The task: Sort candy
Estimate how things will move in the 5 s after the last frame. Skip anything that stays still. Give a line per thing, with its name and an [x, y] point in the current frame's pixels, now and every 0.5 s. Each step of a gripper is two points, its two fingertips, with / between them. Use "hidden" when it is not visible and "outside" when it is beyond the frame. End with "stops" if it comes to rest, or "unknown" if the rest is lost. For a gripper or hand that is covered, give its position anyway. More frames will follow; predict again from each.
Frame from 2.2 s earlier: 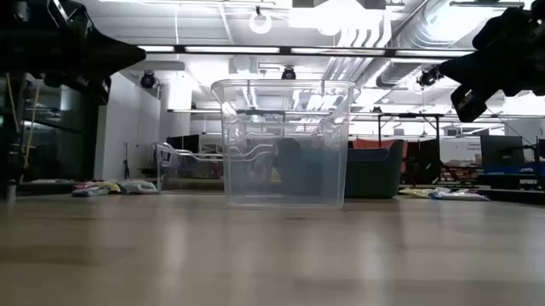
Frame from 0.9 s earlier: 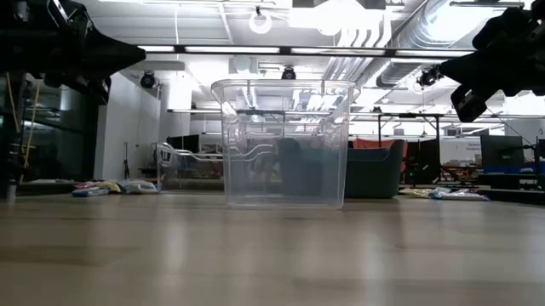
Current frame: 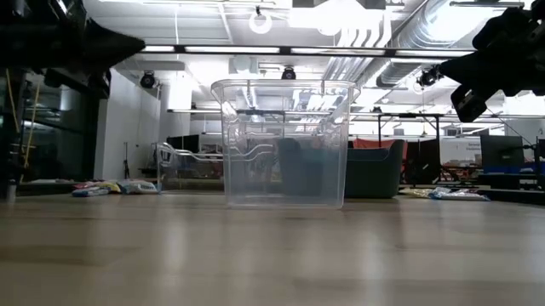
blue and white candy bar: [89, 192] [89, 192] [89, 192] [89, 192] [89, 192] [89, 192] [88, 192] [87, 169] [131, 87] [192, 14] hidden
robot's left gripper: [145, 45]/[145, 45] [141, 14]/[141, 14] [184, 45]/[189, 39] [82, 137]/[101, 140] [89, 172]/[111, 173] [85, 182]/[105, 184] [81, 190]/[99, 194] [81, 181]/[82, 182] [141, 81]/[141, 81] outside outside

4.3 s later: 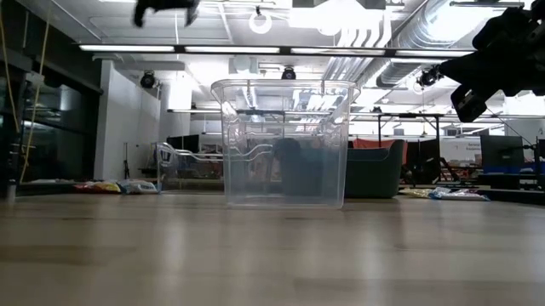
blue and white candy bar: [192, 14] hidden hidden hidden hidden hidden [295, 36] [302, 61] hidden hidden hidden
robot's left gripper: [197, 2]/[197, 2] outside outside outside outside outside [306, 53]/[306, 53] [310, 113]/[316, 110] [292, 75]/[302, 68] [220, 56]/[229, 47] [174, 77]/[182, 68]
robot's right gripper: [438, 73]/[438, 73] [438, 73]/[438, 73] [438, 73]/[438, 73] [424, 56]/[424, 56] [439, 15]/[438, 15] outside outside outside outside outside outside

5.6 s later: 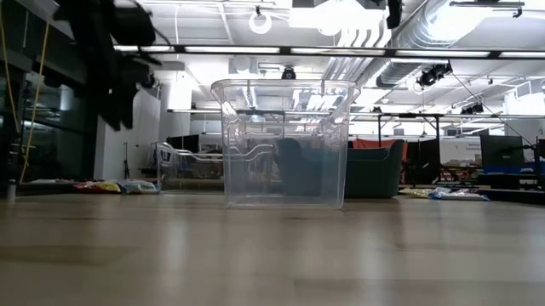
blue and white candy bar: [138, 187] [138, 187] [138, 187] [139, 187] [138, 162] [136, 135] [168, 34] hidden hidden [304, 2] [314, 55]
robot's left gripper: [119, 132]/[129, 131] [125, 176]/[133, 177] [133, 175]/[140, 177] [131, 182]/[138, 185] [128, 184]/[130, 185] [125, 137]/[125, 137] [164, 28]/[164, 27] outside outside [306, 6]/[306, 6] [327, 91]/[329, 89]

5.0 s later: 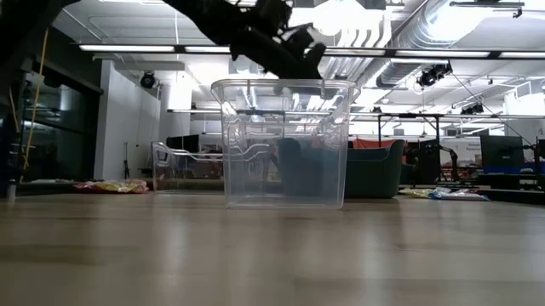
blue and white candy bar: [462, 196] [462, 196] [462, 196] [462, 196] [462, 196] [462, 196] [462, 196] [460, 196] [463, 196] [476, 194] [465, 148]
robot's left gripper: [327, 94]/[329, 93] [304, 80]/[313, 74] [250, 7]/outside outside outside outside outside outside outside outside outside
robot's right gripper: outside outside outside outside [392, 52]/[400, 55] [453, 139]/[464, 139] [464, 176]/[469, 173] [472, 194]/[474, 189] [465, 199]/[465, 195] [479, 191]/[479, 191] [484, 144]/[484, 144]

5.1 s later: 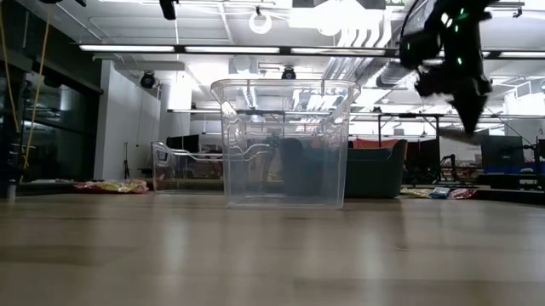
blue and white candy bar: [462, 137] [374, 82] [340, 50] [336, 70] hidden hidden hidden hidden hidden hidden hidden
robot's right gripper: [470, 132]/[470, 132] [376, 80]/[376, 80] [344, 55]/[344, 55] [337, 72]/[337, 72] [338, 71]/[344, 77] [340, 40]/[347, 54] outside/[340, 19] [399, 87]/[418, 91] [416, 136]/[436, 134] [424, 147]/[446, 146] [436, 168]/[459, 171]

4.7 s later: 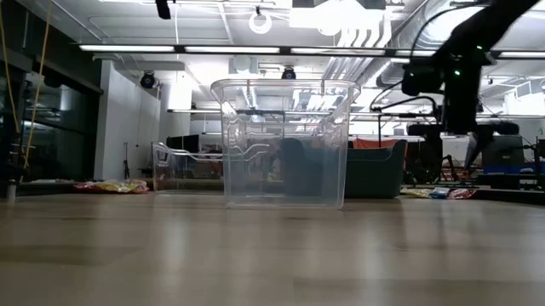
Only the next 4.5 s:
blue and white candy bar: [440, 193] [440, 193] [443, 193] [445, 193] [448, 193] [429, 126] [377, 32] [361, 13] hidden hidden
robot's right gripper: [440, 166]/[465, 168] [437, 173]/[460, 176] [436, 176]/[459, 180] [434, 191]/[456, 195] [449, 189]/[451, 189] [437, 129]/[437, 129] [369, 19]/[370, 20] [356, 9]/[355, 10] [333, 14]/[333, 15] [316, 81]/[320, 85]

